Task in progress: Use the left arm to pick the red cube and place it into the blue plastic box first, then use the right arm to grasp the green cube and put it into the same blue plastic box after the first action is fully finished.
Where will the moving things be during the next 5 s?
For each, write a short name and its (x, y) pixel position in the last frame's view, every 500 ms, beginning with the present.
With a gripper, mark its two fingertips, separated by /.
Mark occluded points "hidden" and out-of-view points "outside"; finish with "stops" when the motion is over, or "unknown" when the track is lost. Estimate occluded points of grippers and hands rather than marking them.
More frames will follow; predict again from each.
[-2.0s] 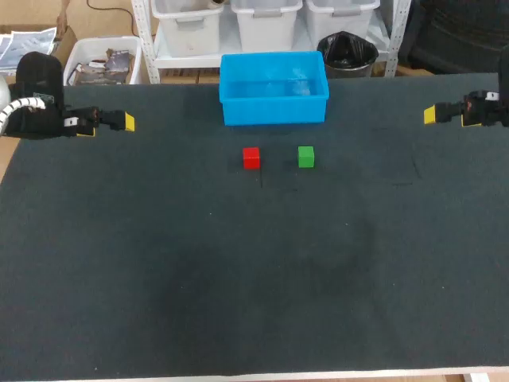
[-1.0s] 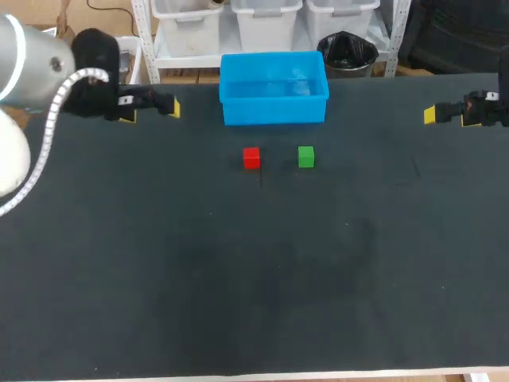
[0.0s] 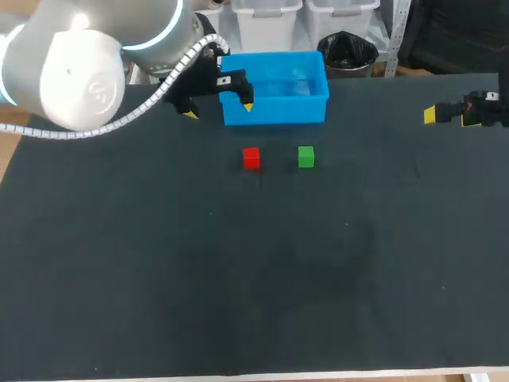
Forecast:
red cube: (251, 158) (251, 158) (251, 158) (251, 158) (251, 158) (251, 158) (251, 158) (251, 158) (249, 146) (243, 108) (237, 74)
left gripper: (249, 111)/(199, 119) (251, 118)/(199, 124) (258, 123)/(207, 127) (269, 127)/(221, 132) (270, 139)/(223, 143) (268, 153)/(222, 157) (269, 163)/(224, 167) (264, 165)/(234, 168) (258, 153)/(241, 155) (254, 115)/(236, 117) (249, 80)/(231, 85)

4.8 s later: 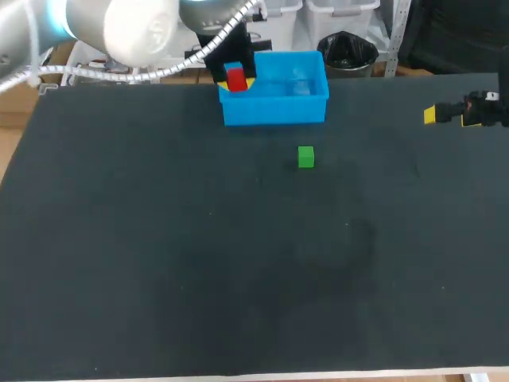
red cube: (236, 80) (239, 64) (241, 48) (246, 49) (247, 58) hidden hidden hidden hidden hidden hidden
left gripper: (247, 88)/(230, 91) (251, 69)/(234, 75) (254, 50)/(238, 60) (258, 50)/(243, 60) (259, 60)/(243, 70) (264, 47)/(232, 64) (261, 35)/(218, 54) (251, 41)/(205, 55) (245, 55)/(198, 64) (233, 66)/(189, 67) (213, 77)/(178, 73)

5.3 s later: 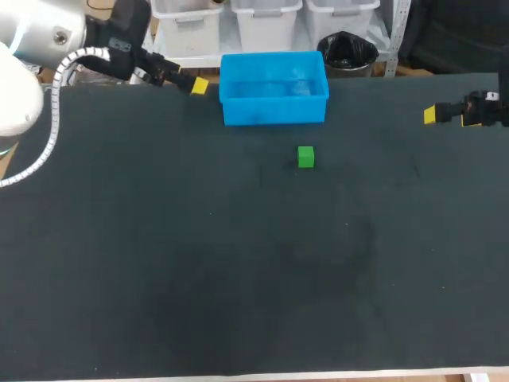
left gripper: (206, 88)/(177, 79) (198, 104)/(175, 88) stops
right gripper: (425, 117)/(462, 122) (425, 117)/(462, 122) (424, 118)/(462, 122) (416, 120)/(455, 124) (381, 116)/(423, 118) (339, 116)/(384, 116) (316, 119)/(364, 116) (306, 115)/(355, 112) (304, 113)/(352, 110) (308, 121)/(356, 116) (301, 128)/(349, 120)

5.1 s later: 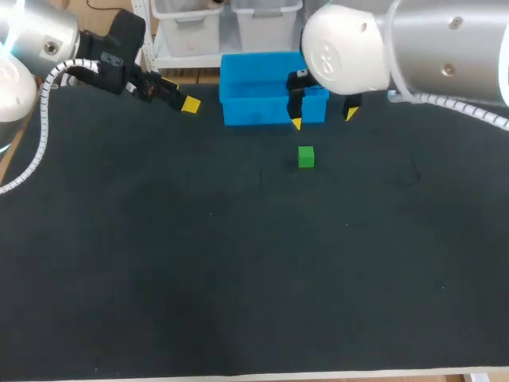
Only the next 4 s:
green cube: (306, 157) (306, 157) (306, 157) (306, 157) (306, 157) (308, 155) (313, 151) (326, 116) (335, 66)
right gripper: (299, 130)/(347, 121) (291, 134)/(338, 127) (284, 140)/(331, 134) (285, 152)/(330, 146) (284, 162)/(328, 157) (290, 165)/(327, 162) (303, 161)/(323, 158) (317, 125)/(334, 123) (325, 76)/(343, 71)

